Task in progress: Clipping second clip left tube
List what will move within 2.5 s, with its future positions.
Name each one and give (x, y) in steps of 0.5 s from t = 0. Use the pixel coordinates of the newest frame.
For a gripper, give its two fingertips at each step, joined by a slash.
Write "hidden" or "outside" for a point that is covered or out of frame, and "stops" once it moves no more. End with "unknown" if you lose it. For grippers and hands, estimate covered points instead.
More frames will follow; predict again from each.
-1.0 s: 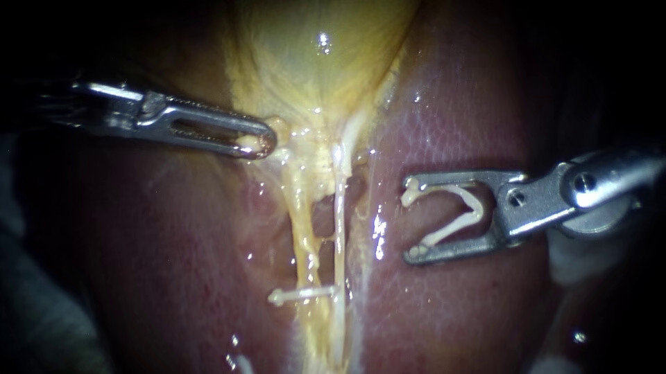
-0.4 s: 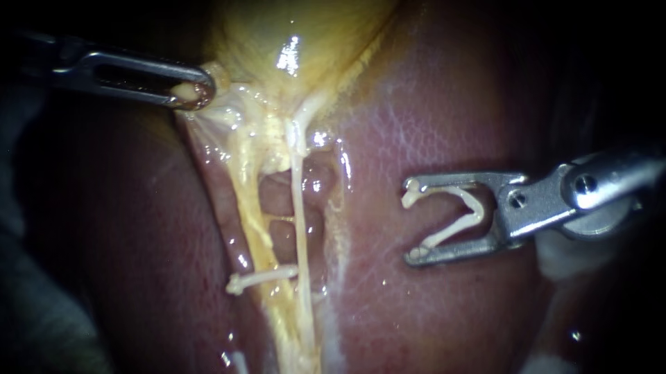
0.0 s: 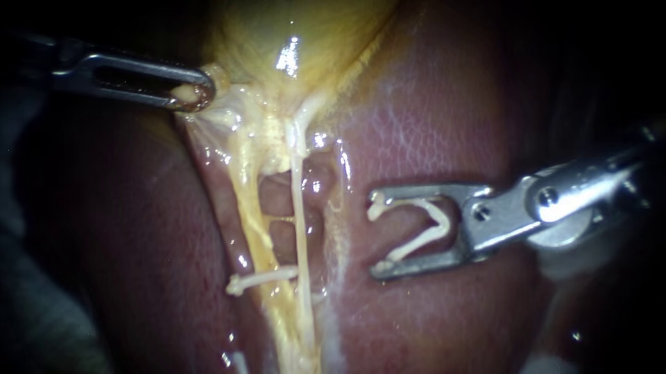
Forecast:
white surgical clip: (410, 230) (327, 252) (321, 256) (295, 254) (270, 266) (254, 277)
right gripper: (368, 195)/(371, 274) (292, 224)/(291, 297) (289, 231)/(288, 293) (265, 231)/(261, 288) (238, 246)/(236, 301) (218, 258)/(221, 316)

